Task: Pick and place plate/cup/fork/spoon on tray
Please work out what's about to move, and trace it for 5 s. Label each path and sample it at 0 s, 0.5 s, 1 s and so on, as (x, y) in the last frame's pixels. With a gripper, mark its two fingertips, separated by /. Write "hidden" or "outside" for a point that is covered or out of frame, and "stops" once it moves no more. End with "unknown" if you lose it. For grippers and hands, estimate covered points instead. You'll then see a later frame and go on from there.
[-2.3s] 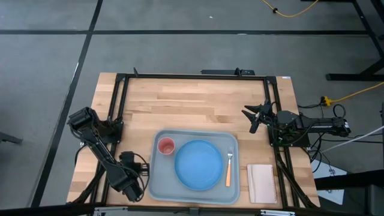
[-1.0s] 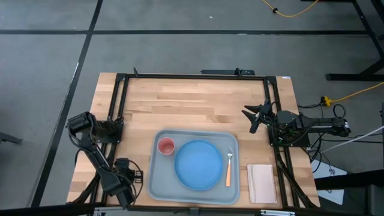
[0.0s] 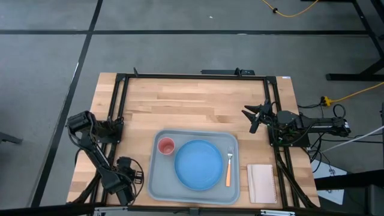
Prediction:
robot's left gripper: (123, 172)/(129, 173) (127, 174)/(133, 175) (131, 176)/(134, 176) (134, 174)/(134, 174) (134, 176)/(134, 176) (150, 171)/(150, 171) (162, 171)/(162, 171) (162, 172)/(163, 172) (163, 172)/(163, 172) (162, 166)/(163, 167) (146, 136)/(147, 137)

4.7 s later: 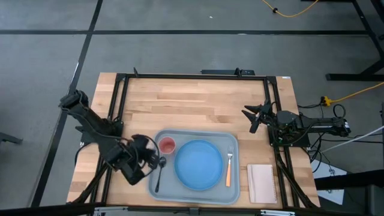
robot's left gripper: (156, 152)/(157, 153) (142, 129)/(143, 130) (138, 114)/(138, 114) (136, 112)/(137, 113) (133, 121)/(133, 122) (140, 117)/(140, 118) (153, 116)/(153, 118) (150, 120)/(150, 121) stops
robot's right gripper: (242, 111)/(245, 107) (240, 118)/(241, 114) (249, 115)/(247, 111) (234, 111)/(235, 106) (233, 108)/(235, 103) (232, 111)/(233, 106) (231, 112)/(233, 107) (230, 116)/(231, 111) (232, 120)/(231, 114) (219, 141)/(218, 135) (228, 155)/(229, 150)

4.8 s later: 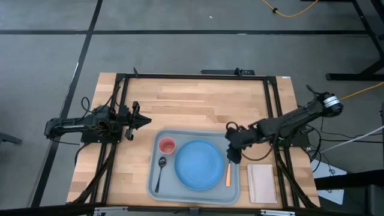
robot's right gripper: (226, 150)/(228, 146) (227, 150)/(228, 144) (208, 146)/(208, 141) (194, 166)/(195, 163) (197, 178)/(197, 178) (199, 185)/(199, 185) (195, 193)/(195, 193) (194, 193)/(194, 193) (205, 161)/(205, 161) (233, 139)/(233, 139) (238, 142)/(238, 142)

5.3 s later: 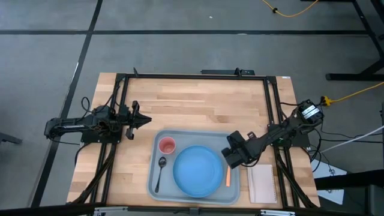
robot's right gripper: (234, 142)/(234, 142) (232, 144)/(232, 144) (229, 147)/(229, 147) (230, 149)/(230, 149) (231, 152)/(231, 152) (233, 175)/(233, 175) (234, 179)/(234, 179) (233, 182)/(233, 182) (233, 183)/(233, 183) (208, 180)/(208, 180) (160, 188)/(160, 188)

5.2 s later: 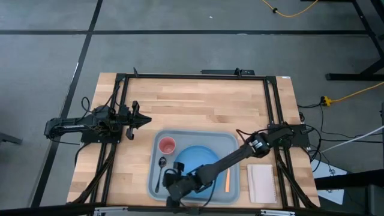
robot's right gripper: (164, 185)/(164, 185) (175, 171)/(175, 171) (208, 155)/(208, 155) (229, 131)/(230, 131) (237, 125)/(237, 125) (243, 133)/(243, 133) (240, 129)/(240, 129) (239, 126)/(239, 126) stops

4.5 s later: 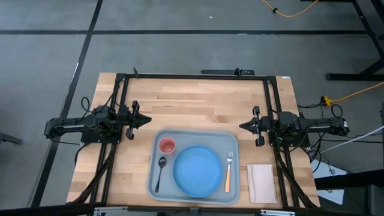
robot's left gripper: (151, 119)/(151, 120) (151, 118)/(151, 119) (135, 99)/(134, 100) (153, 110)/(153, 110) (161, 155)/(161, 155) (161, 186)/(161, 186) (161, 181)/(161, 182) (158, 175)/(158, 175) (157, 175)/(157, 175) (160, 174)/(160, 174) (163, 175)/(163, 175)

